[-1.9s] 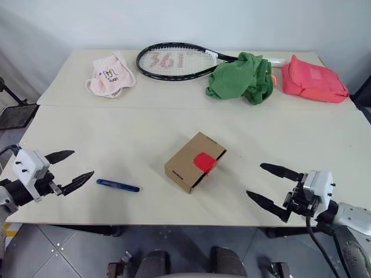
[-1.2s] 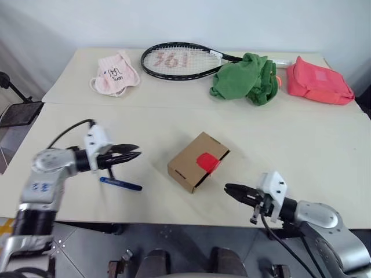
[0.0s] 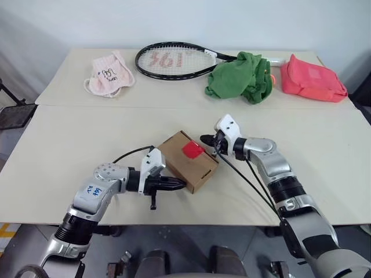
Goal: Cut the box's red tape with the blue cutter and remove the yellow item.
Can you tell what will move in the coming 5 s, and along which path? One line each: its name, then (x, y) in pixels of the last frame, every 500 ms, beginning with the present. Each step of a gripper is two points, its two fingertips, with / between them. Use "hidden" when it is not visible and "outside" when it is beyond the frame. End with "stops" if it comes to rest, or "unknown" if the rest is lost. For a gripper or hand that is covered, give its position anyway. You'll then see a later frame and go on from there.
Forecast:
cardboard box with red tape: (188, 161) (188, 161) (191, 161) (191, 161) (192, 161) (192, 161) (195, 161) (199, 161) (199, 161) (199, 161) (195, 161)
blue cutter: hidden (117, 185) (118, 185) (119, 185) (119, 185) (122, 183) (145, 196) (196, 203) (209, 205) (209, 206) (205, 205)
left gripper: (186, 183)/(187, 185) (159, 164)/(160, 167) (71, 171)/(81, 192) (92, 169)/(95, 192) (114, 167)/(108, 192) (113, 177)/(111, 185) (135, 191)/(132, 197) (183, 200)/(181, 204) (195, 200)/(194, 206) (197, 200)/(195, 206) (192, 200)/(190, 205)
right gripper: (201, 137)/(200, 138) (231, 136)/(230, 140) (237, 146)/(234, 182) (228, 154)/(227, 193) (220, 163)/(220, 204) (221, 159)/(219, 200) (237, 163)/(232, 200) (264, 189)/(258, 224) (251, 204)/(249, 220) (228, 201)/(228, 204) (223, 202)/(223, 205)

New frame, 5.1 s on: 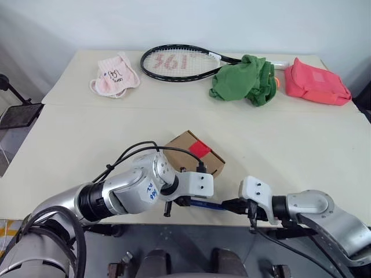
blue cutter: (204, 204) (204, 204) (203, 204) (207, 191) (211, 175) (214, 162) (215, 165) (216, 166) (218, 166) (220, 166) (221, 167)
left gripper: (191, 200)/(190, 205) (191, 200)/(190, 205) (191, 200)/(189, 206) (197, 187)/(195, 192) (204, 171)/(202, 176) (210, 158)/(208, 162) (208, 159)/(206, 164) (208, 159)/(206, 164) (210, 159)/(207, 164) stops
right gripper: (222, 203)/(221, 206) (209, 200)/(209, 203) (200, 200)/(199, 203) (204, 188)/(202, 192) (209, 174)/(206, 179) (212, 162)/(209, 167) (205, 163)/(203, 166) (205, 165)/(204, 168) (209, 167)/(206, 172) (212, 170)/(208, 175) (216, 166)/(214, 170)

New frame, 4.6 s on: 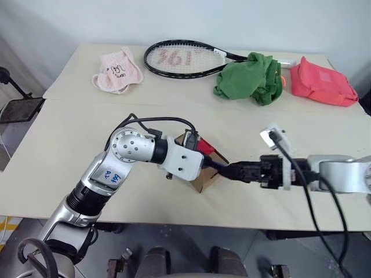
blue cutter: (220, 166) (221, 167) (222, 168) (221, 169) (223, 170) (236, 167) (254, 171) (240, 173) (225, 171) (216, 168) (213, 174)
left gripper: (212, 159)/(209, 164) (212, 159)/(209, 164) (212, 159)/(209, 164) (212, 159)/(209, 166) (205, 146)/(201, 165) (173, 123)/(174, 146) (174, 129)/(175, 131) (195, 136)/(193, 144) (211, 143)/(204, 163) (212, 152)/(204, 168) (206, 166)/(202, 172)
right gripper: (220, 168)/(217, 172) (215, 166)/(213, 169) (210, 164)/(208, 167) (206, 164)/(205, 166) (208, 164)/(207, 167) (220, 160)/(220, 163) (237, 160)/(235, 165) (225, 162)/(222, 169) (212, 162)/(209, 169) (203, 162)/(201, 167) (201, 168)/(198, 174)

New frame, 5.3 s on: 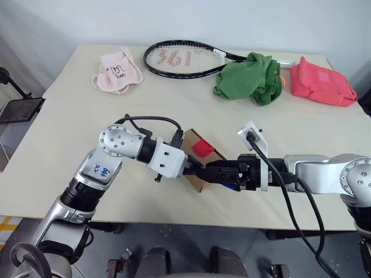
blue cutter: (210, 171) (209, 166) (211, 149) (207, 151) (202, 153) (203, 155) (208, 158) (210, 157) (208, 154) (206, 151) (206, 150)
left gripper: (203, 166)/(200, 172) (201, 158)/(198, 164) (203, 141)/(199, 147) (199, 143)/(195, 148) (195, 145)/(191, 150) (195, 147)/(192, 153) (200, 149)/(197, 155) (201, 148)/(198, 154) (199, 145)/(195, 151) (197, 142)/(194, 148) (199, 137)/(193, 150)
right gripper: (202, 167)/(196, 175) (224, 156)/(223, 159) (202, 146)/(201, 149) (214, 154)/(214, 158) (225, 162)/(227, 167) (227, 163)/(229, 169) (211, 157)/(211, 161) (200, 152)/(199, 155) (197, 149)/(197, 152) (199, 153)/(197, 156) (192, 151)/(190, 154)

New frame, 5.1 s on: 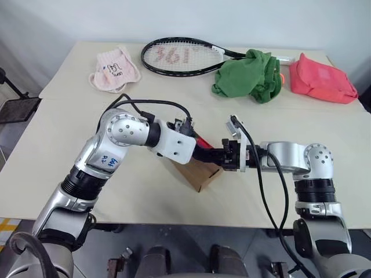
blue cutter: (206, 149) (214, 138) (257, 152) (249, 150) (238, 148) (226, 147) (221, 145) (220, 142) (220, 145) (221, 147) (222, 150)
left gripper: (200, 136)/(193, 151) (193, 105)/(191, 131) (172, 131)/(173, 135) (187, 139)/(187, 142) (186, 141)/(186, 143) stops
right gripper: (190, 150)/(189, 153) (209, 145)/(208, 148) (256, 162)/(254, 165) (250, 159)/(247, 163) (237, 155)/(234, 159) (224, 151)/(222, 155) (219, 150)/(217, 153) (217, 147)/(215, 151) (219, 150)/(216, 153) (220, 152)/(217, 155) (221, 155)/(218, 159)

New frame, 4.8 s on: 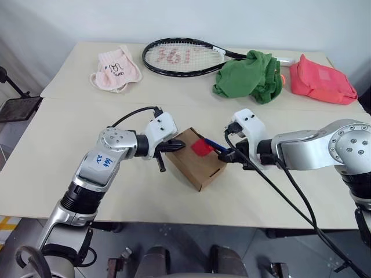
blue cutter: (221, 149) (222, 151) (228, 151) (232, 153) (241, 157) (248, 155) (291, 149) (300, 163) (296, 162) (293, 161) (289, 159)
left gripper: (185, 144)/(185, 146) (187, 144)/(187, 146) (188, 144)/(188, 146) (192, 144)/(192, 147) (193, 144)/(193, 147) (194, 145)/(194, 147) (192, 145)/(192, 148) (189, 142)/(189, 145) (179, 151)/(180, 153) (170, 159)/(170, 161) (165, 162)/(166, 164)
right gripper: (220, 153)/(218, 157) (221, 158)/(219, 161) (228, 159)/(226, 162) (234, 160)/(231, 164) (242, 165)/(240, 169) (251, 164)/(249, 168) (285, 155)/(283, 158) (298, 167)/(296, 170) (270, 162)/(269, 165) (243, 157)/(242, 160) (220, 156)/(219, 158)

